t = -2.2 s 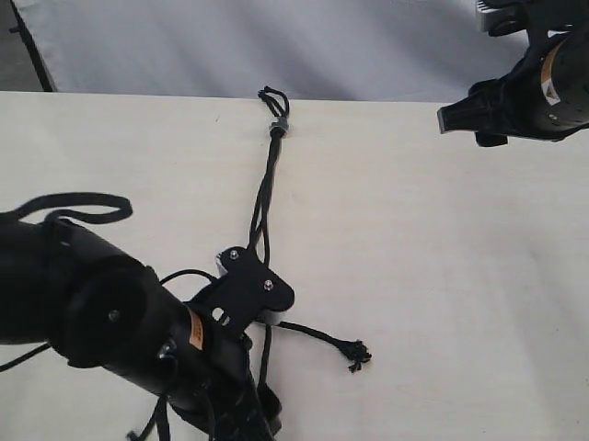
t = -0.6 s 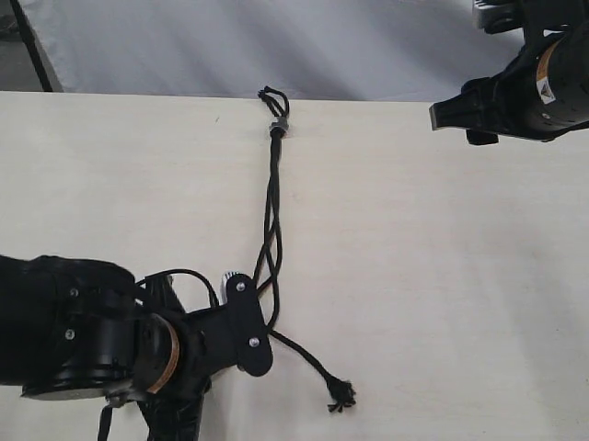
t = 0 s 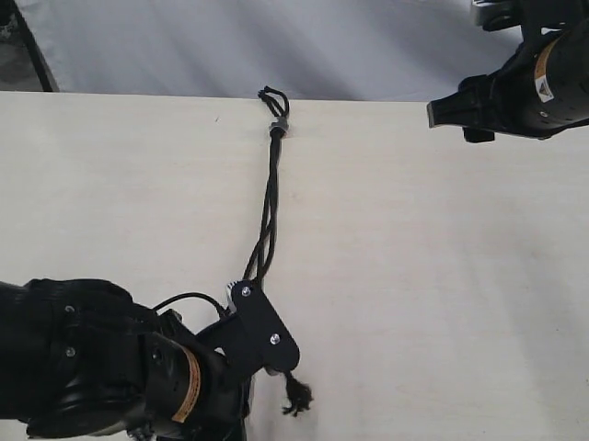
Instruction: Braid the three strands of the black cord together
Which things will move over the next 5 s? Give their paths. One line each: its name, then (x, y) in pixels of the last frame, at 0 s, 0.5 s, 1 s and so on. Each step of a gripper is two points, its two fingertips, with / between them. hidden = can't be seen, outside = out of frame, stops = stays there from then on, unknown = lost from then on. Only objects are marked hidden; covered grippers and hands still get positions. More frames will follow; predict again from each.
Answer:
robot's left gripper: (240, 417)/(241, 419) (176, 358)/(177, 360) (174, 358)/(175, 361) (246, 429)/(248, 431) (241, 432)/(242, 435) (207, 403)/outside (148, 248)/(148, 248) (5, 213)/(6, 213) (5, 211)/(5, 212) outside outside
robot's right gripper: (464, 123)/(527, 112) (462, 122)/(524, 112) (461, 123)/(523, 113) (458, 121)/(520, 111) (457, 121)/(519, 111) (457, 121)/(519, 111) (457, 121)/(519, 111) (455, 118)/(516, 109) stops

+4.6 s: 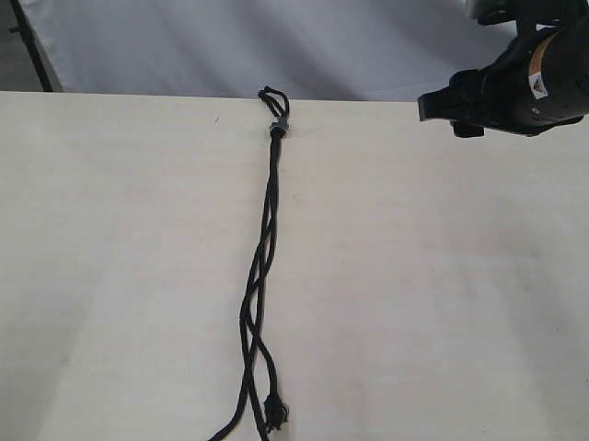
robot's right gripper: (452, 117)/(514, 108) (452, 117)/(514, 108) (452, 117)/(514, 108) (452, 116)/(514, 108) (452, 116)/(514, 108) (446, 102)/(508, 97) (464, 197)/(528, 191) (494, 341)/(542, 305) outside outside outside

